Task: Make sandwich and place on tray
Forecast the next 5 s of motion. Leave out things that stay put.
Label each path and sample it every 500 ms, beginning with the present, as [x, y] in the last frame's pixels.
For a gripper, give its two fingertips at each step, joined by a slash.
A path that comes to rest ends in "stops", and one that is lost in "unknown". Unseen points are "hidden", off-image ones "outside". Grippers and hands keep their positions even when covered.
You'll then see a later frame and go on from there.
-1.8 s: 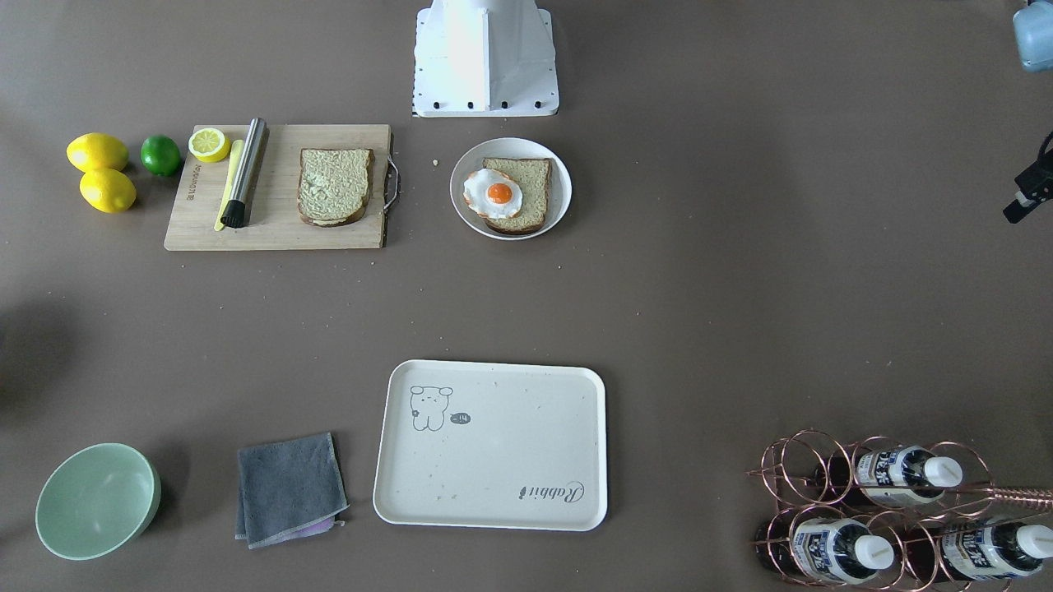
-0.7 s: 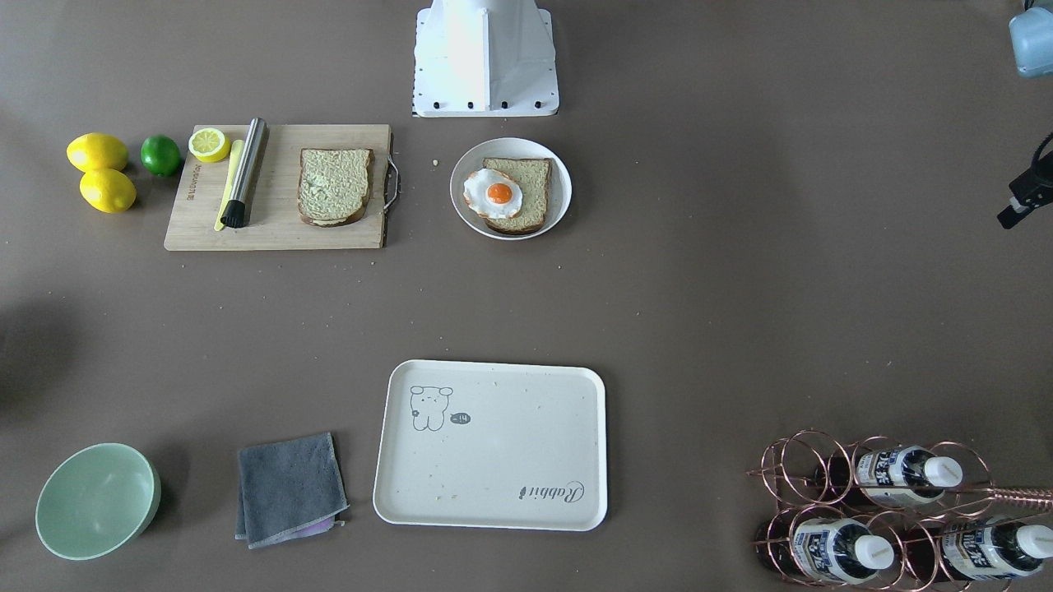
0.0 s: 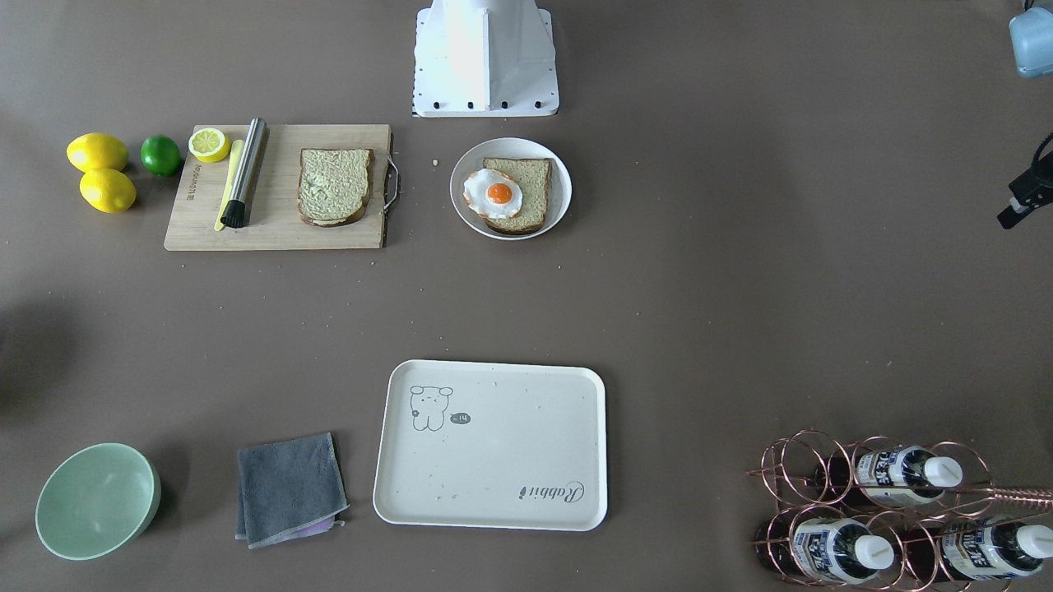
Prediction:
robot's left gripper: outside/[1006, 223] outside/[1006, 223] outside/[1006, 223] outside/[1006, 222] outside/[1003, 222] [1019, 236]/[959, 226] [922, 247]/[868, 239] [833, 244]/[784, 239] [781, 245]/[733, 242] stops
robot's right gripper: outside outside outside outside outside outside outside [59, 216]/outside [141, 208]/[86, 227] [204, 199]/[150, 214] [281, 179]/[229, 191]

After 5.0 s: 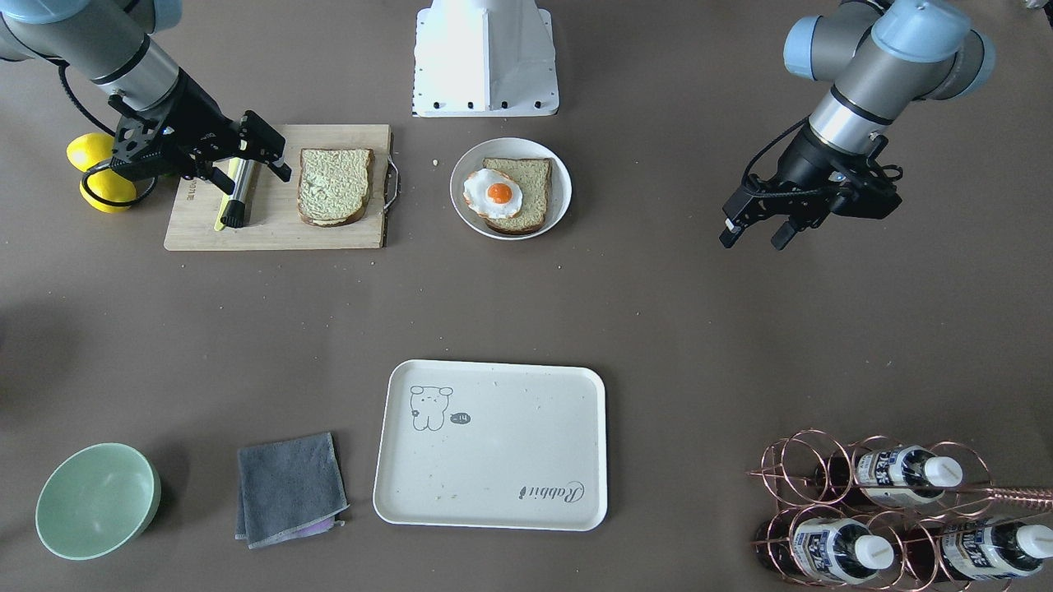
bread slice with green spread: [336, 184] [336, 184] [336, 184] [336, 184] [341, 178] [347, 173] [377, 169] [440, 168] [471, 170] [499, 172] [503, 180]
robot's right gripper: [285, 178]/[233, 190] [322, 172]/[272, 182] [330, 177]/[280, 186] [324, 188]/[290, 192] [311, 194]/[306, 195] [307, 187]/[301, 188] [343, 174]/[340, 175] [416, 172]/[412, 173] [457, 172]/[454, 173] [471, 176]/[468, 177] [476, 186]/[472, 187]

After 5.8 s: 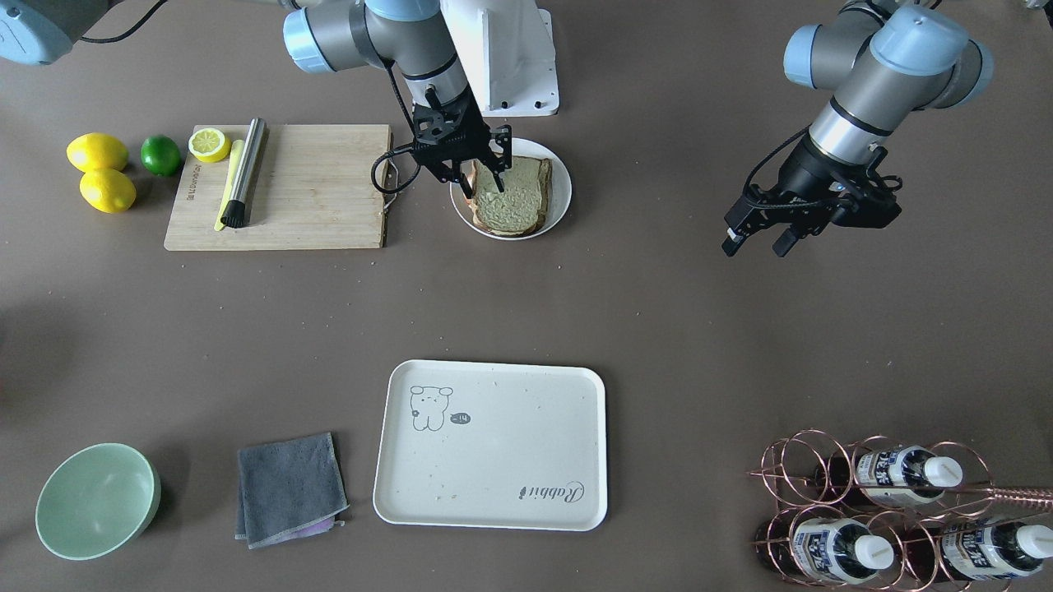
bread slice with green spread: [510, 192] [510, 192] [510, 192] [510, 192] [510, 192] [507, 191] [503, 190] [499, 214] [494, 265] [490, 315] [494, 367]
round white plate: [510, 187] [510, 187] [510, 187] [510, 187] [510, 187] [508, 187] [506, 186] [501, 210] [494, 258] [487, 306] [490, 357]
plain bread slice: [517, 194] [517, 194] [517, 194] [517, 194] [516, 194] [514, 193] [511, 193] [507, 216] [500, 263] [493, 311] [497, 360]
fried egg: [494, 192] [494, 192] [494, 192] [494, 192] [493, 192] [491, 192] [488, 191] [483, 216] [475, 266] [467, 317] [471, 369]
robot's left gripper: [775, 254]/[728, 253] [764, 252]/[716, 250] [679, 238]/[632, 234] [619, 210]/[574, 204] [597, 198]/[561, 192] [580, 189]/[559, 185] [566, 189]/[563, 188] [560, 185]/[558, 185] [549, 200]/[547, 200] [536, 261]/[534, 261] [547, 360]/[545, 362]
robot's right gripper: [498, 189]/[470, 195] [504, 176]/[451, 188] [440, 184]/[385, 194] [387, 196]/[331, 203] [374, 198]/[319, 204] [372, 201]/[317, 207] stops

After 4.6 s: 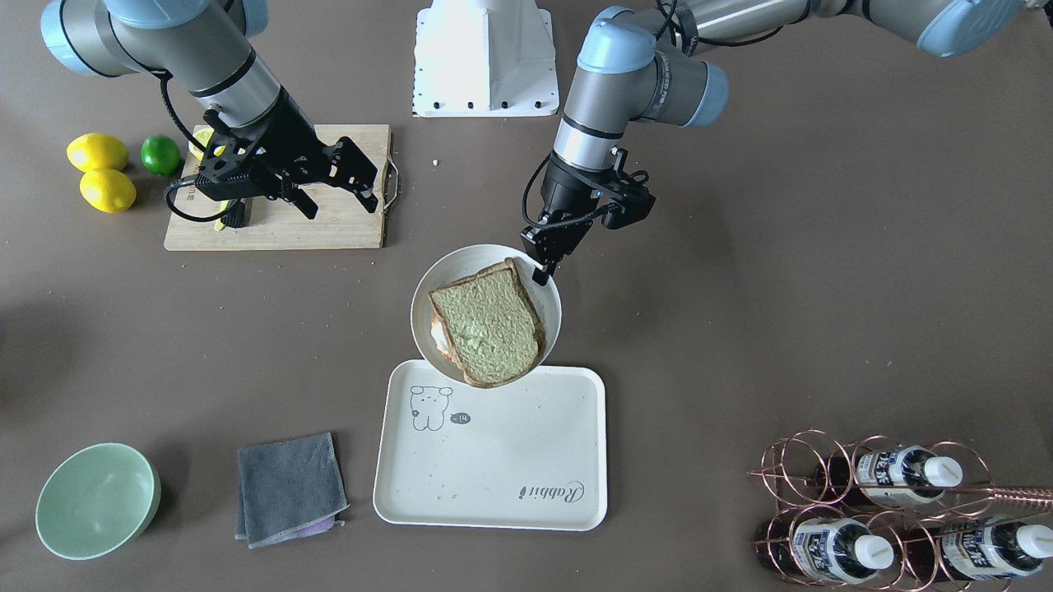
bread slice with green spread: [489, 324] [495, 376] [501, 428] [504, 462] stops
round white plate: [485, 314] [492, 366] [498, 418] [501, 452] stops
plain bread slice: [492, 319] [498, 369] [503, 419] [506, 452] stops
fried egg: [466, 326] [472, 378] [478, 431] [482, 465] stops
robot's left gripper: [541, 277]/[539, 278] [547, 370]/[546, 371] [549, 397]/[547, 398] [554, 397]/[547, 402] [572, 380]/[535, 405] [574, 358]/[534, 382] [632, 273]/[584, 289] [725, 236]/[661, 251] [918, 221]/[839, 231] outside/[1006, 202] outside
robot's right gripper: [372, 208]/[316, 214] [374, 207]/[318, 214] [375, 209]/[319, 216] [374, 211]/[319, 217] [373, 214]/[317, 220] [370, 216]/[314, 222] [313, 237]/[254, 242] [164, 284]/[87, 286] outside outside outside

